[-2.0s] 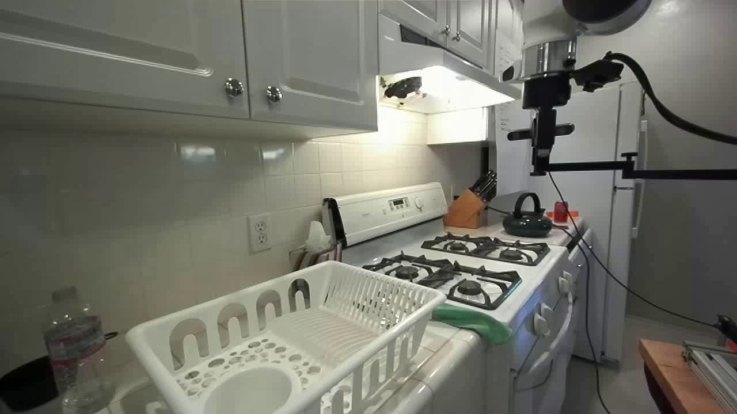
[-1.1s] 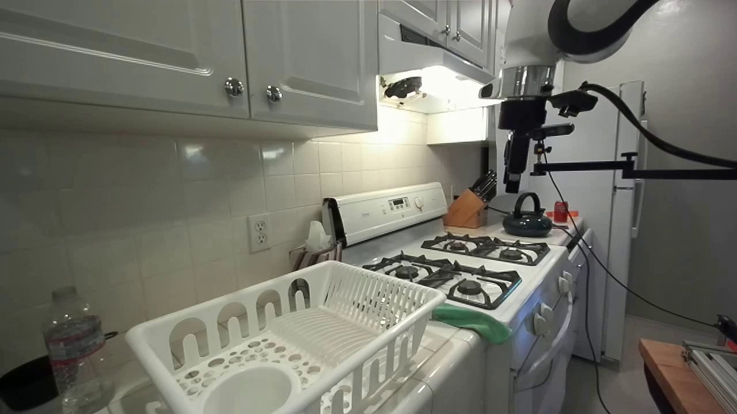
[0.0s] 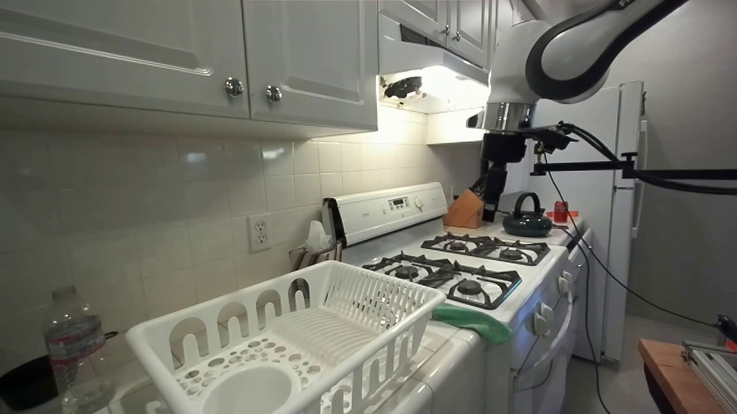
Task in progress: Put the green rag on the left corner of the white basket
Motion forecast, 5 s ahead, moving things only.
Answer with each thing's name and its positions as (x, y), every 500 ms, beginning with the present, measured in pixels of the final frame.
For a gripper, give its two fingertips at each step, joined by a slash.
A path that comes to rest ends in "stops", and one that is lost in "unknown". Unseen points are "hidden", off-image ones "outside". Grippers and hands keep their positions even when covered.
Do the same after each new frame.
green rag: (466, 320) (466, 320) (466, 320) (466, 320) (466, 320) (466, 320) (466, 320) (466, 320) (466, 320) (464, 315) (457, 303)
gripper: (491, 211)/(488, 221) (484, 234)/(475, 244) (464, 250)/(457, 262) (456, 266)/(448, 277) (458, 270)/(448, 281) (455, 280)/(444, 292) (448, 287)/(436, 301) (444, 298)/(434, 310) (440, 307)/(437, 311) (437, 301)/(436, 302) (435, 279)/(434, 280)

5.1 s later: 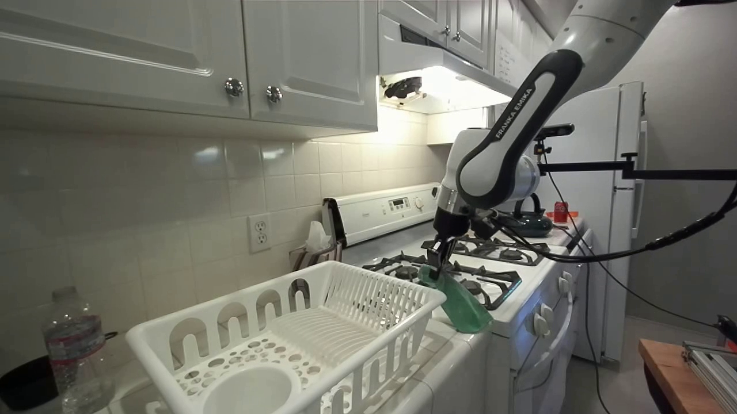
green rag: (456, 301) (442, 286) (419, 270) (394, 256) (385, 252) (366, 243) (345, 238) (317, 252) (289, 265) (259, 281) (230, 296)
gripper: (435, 277)/(434, 278) (426, 263)/(425, 264) (405, 252)/(404, 253) (380, 244)/(379, 245) (380, 244)/(379, 245) (377, 242)/(376, 243) (335, 213)/(335, 214) (307, 233)/(308, 235) (278, 246)/(280, 248) (246, 262)/(248, 265) (218, 276)/(221, 278)

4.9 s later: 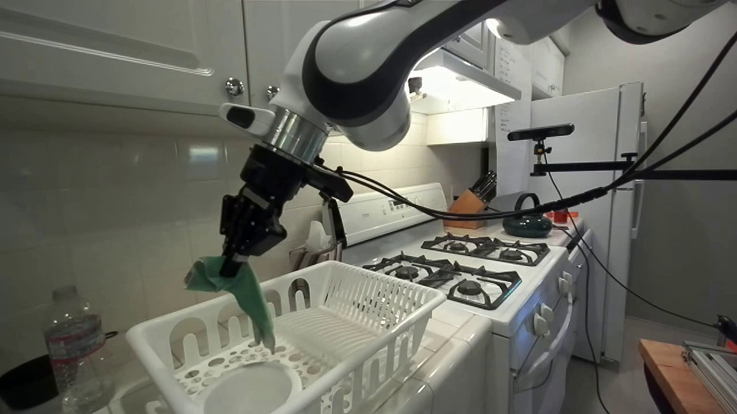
green rag: (235, 291) (217, 308) (205, 321) (194, 334) (182, 354) (173, 383) stops
gripper: (225, 272)/(227, 275) (205, 289)/(209, 292) (191, 306)/(196, 309) (172, 316)/(177, 319) (165, 317)/(186, 329) (157, 305)/(206, 333) (165, 317)/(224, 343) (162, 329)/(221, 355) (150, 339)/(205, 367) (143, 366)/(183, 388) (157, 384)/(167, 389)

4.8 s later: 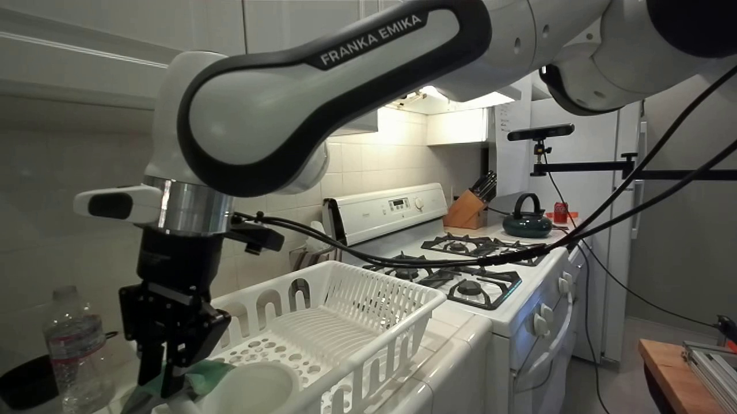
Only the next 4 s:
green rag: (173, 385) (160, 381) (147, 376) (165, 389) stops
gripper: (151, 379)/(174, 391) (152, 380)/(155, 381) (113, 358)/(116, 359) (92, 359)/(109, 370) (83, 311)/(115, 342) (164, 262)/(175, 289) (224, 256)/(213, 280) (226, 245)/(186, 265) (251, 245)/(207, 264)

